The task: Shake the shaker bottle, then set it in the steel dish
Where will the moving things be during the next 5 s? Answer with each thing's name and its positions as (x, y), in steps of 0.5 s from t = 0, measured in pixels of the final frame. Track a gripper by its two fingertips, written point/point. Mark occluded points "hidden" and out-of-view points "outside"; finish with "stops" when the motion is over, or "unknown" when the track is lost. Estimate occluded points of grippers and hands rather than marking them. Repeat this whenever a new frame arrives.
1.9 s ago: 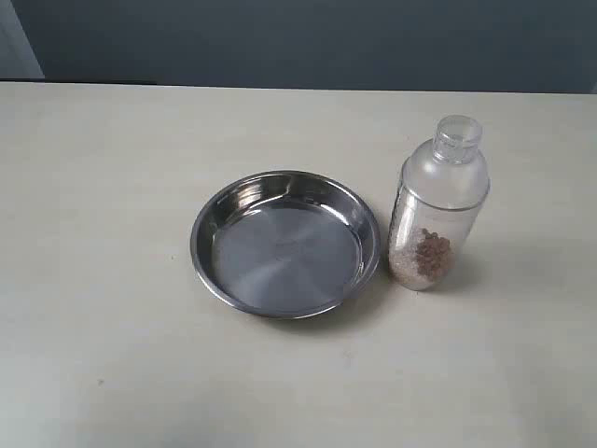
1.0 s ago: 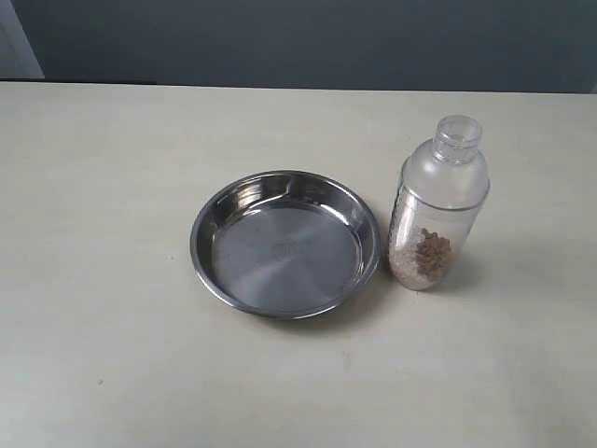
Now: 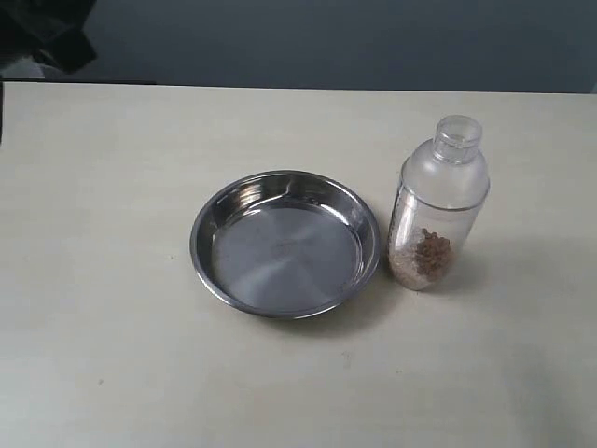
clear plastic shaker bottle: (438, 203) (438, 203) (438, 203) (438, 203) (438, 203) (438, 203) (438, 203) (438, 202) (435, 196) (436, 196) (436, 191)
robot's left gripper: outside outside outside/(448, 37) (445, 33)/(498, 83) (444, 41)/(500, 86) (470, 81)/(523, 126) (464, 114)/(513, 158) (458, 142)/(502, 184) (451, 175)/(493, 216) (456, 182)/(502, 225) (452, 181)/(496, 217)

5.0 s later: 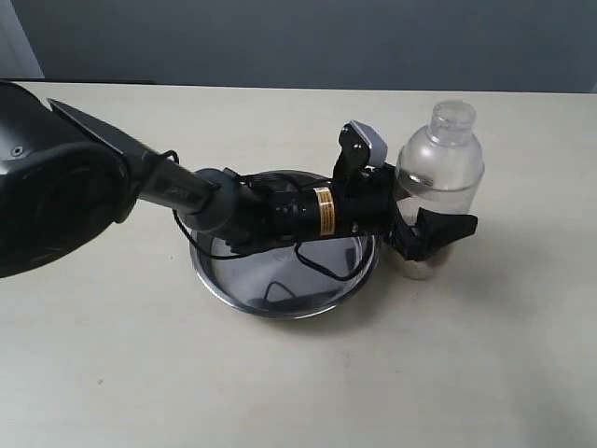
clear plastic shaker bottle: (436, 191) (436, 189) (476, 117) (399, 7) (322, 82) (283, 2) (276, 72) (277, 128) (301, 123) (299, 118) (298, 61)
robot's left gripper: (452, 181)/(496, 217) (455, 184)/(496, 222) (493, 117)/(548, 167) outside (340, 85)/(399, 124) outside (293, 86)/(359, 108) (281, 124)/(345, 157) (317, 41)/(393, 73) (297, 140)/(361, 175) (301, 49)/(377, 85)

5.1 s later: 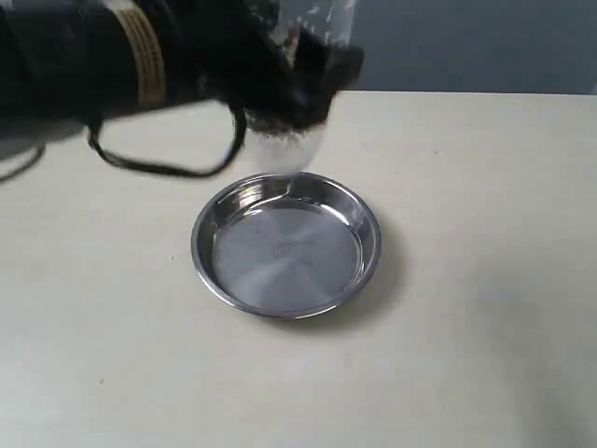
clear plastic shaker bottle: (298, 47) (298, 80) (301, 133) (308, 133) (263, 119) (275, 155) (287, 127) (307, 93) (296, 144) (291, 89) (303, 62)
robot's left gripper: (304, 51)/(380, 87) (306, 96)/(374, 130) (263, 19)/(337, 50) (289, 131)/(357, 159) (280, 121)/(347, 154) (262, 96)/(331, 119) (288, 16)/(369, 41) (296, 142)/(361, 178) outside (278, 74)/(351, 104) (290, 134)/(357, 169)

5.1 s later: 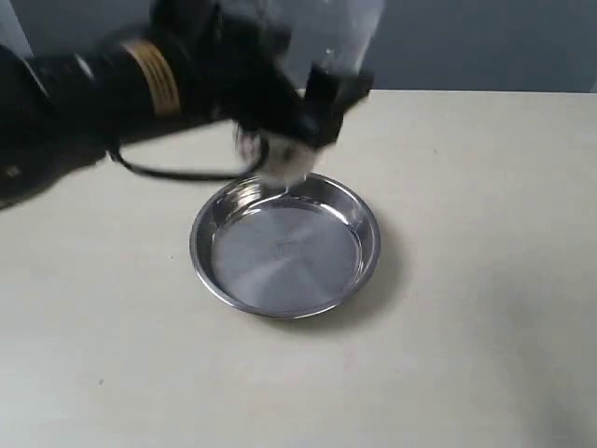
clear plastic shaker bottle: (308, 60) (269, 128) (293, 63) (304, 51) (294, 152) (299, 140) (305, 55) (302, 63) (307, 88) (303, 97) (281, 133)
robot's left gripper: (304, 30)/(384, 67) (268, 117)/(338, 145) (287, 36)/(368, 64) (309, 42)/(388, 78) (296, 142)/(363, 176) (299, 129)/(368, 162) (308, 118)/(379, 153) (287, 124)/(355, 154) (295, 79)/(368, 107) (316, 85)/(384, 119) (267, 110)/(335, 136)

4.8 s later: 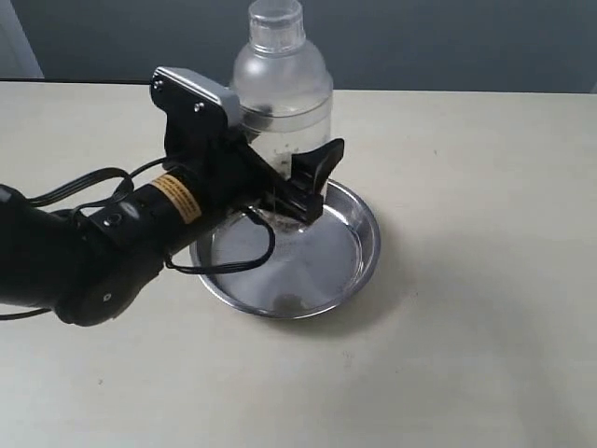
clear plastic shaker bottle: (282, 117) (281, 157) (274, 181) (265, 177) (287, 186) (291, 188) stops
robot's left gripper: (275, 105)/(343, 132) (269, 145)/(332, 171) (262, 170)/(322, 193) (253, 172)/(313, 187) (278, 175)/(336, 199) (276, 177)/(339, 204) (277, 166)/(347, 198) (270, 115)/(348, 148) (252, 34)/(328, 70) outside (170, 52)/(171, 52)

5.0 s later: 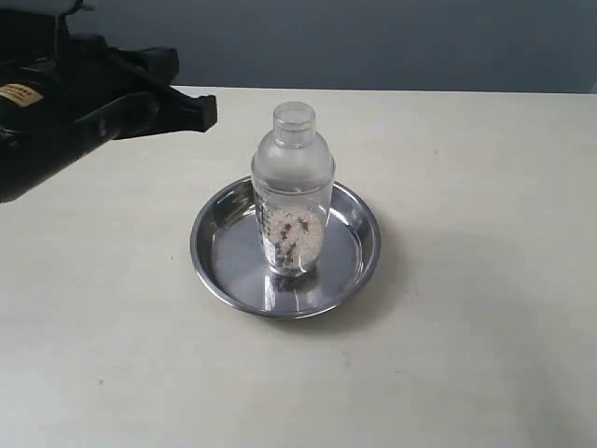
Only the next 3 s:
robot's left gripper: (170, 52)/(171, 52) (2, 121)/(2, 121) outside outside outside stops

